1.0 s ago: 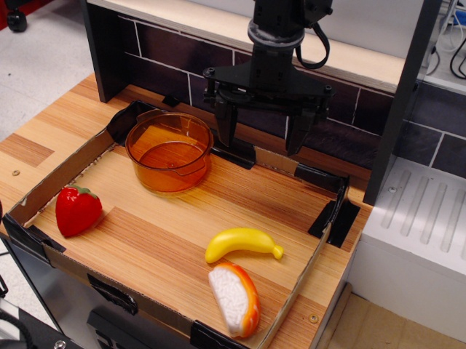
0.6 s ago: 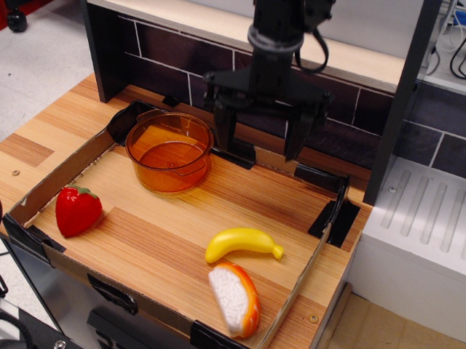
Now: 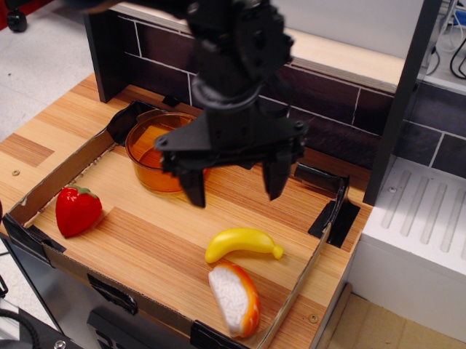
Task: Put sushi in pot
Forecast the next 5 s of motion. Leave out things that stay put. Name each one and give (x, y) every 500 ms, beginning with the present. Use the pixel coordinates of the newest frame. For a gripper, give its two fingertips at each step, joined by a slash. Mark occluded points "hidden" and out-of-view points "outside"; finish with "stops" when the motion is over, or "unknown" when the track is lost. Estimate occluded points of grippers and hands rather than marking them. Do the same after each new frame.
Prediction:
orange and white toy sushi: (235, 299) (235, 299) (235, 299) (235, 299) (235, 302) (224, 239) (210, 164) (183, 118) (165, 119) (173, 134) (182, 149)
black robot gripper: (199, 207)/(274, 199) (189, 272)/(265, 257) (200, 306)/(273, 291) (203, 322)/(277, 308) (213, 329)/(267, 318) (198, 266)/(259, 251) (187, 188)/(242, 171) (164, 137)/(207, 119) (149, 137)/(186, 121) (158, 151)/(196, 136) (167, 165)/(205, 151)

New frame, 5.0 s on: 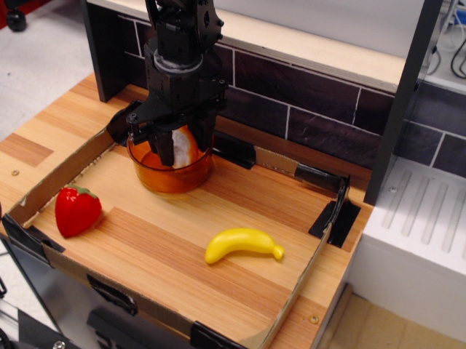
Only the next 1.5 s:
orange and white toy sushi: (182, 149) (182, 157) (179, 161) (179, 161)
black robot gripper: (167, 165)/(205, 151) (159, 163)/(205, 146) (143, 137)/(195, 113) (141, 105)/(199, 79)

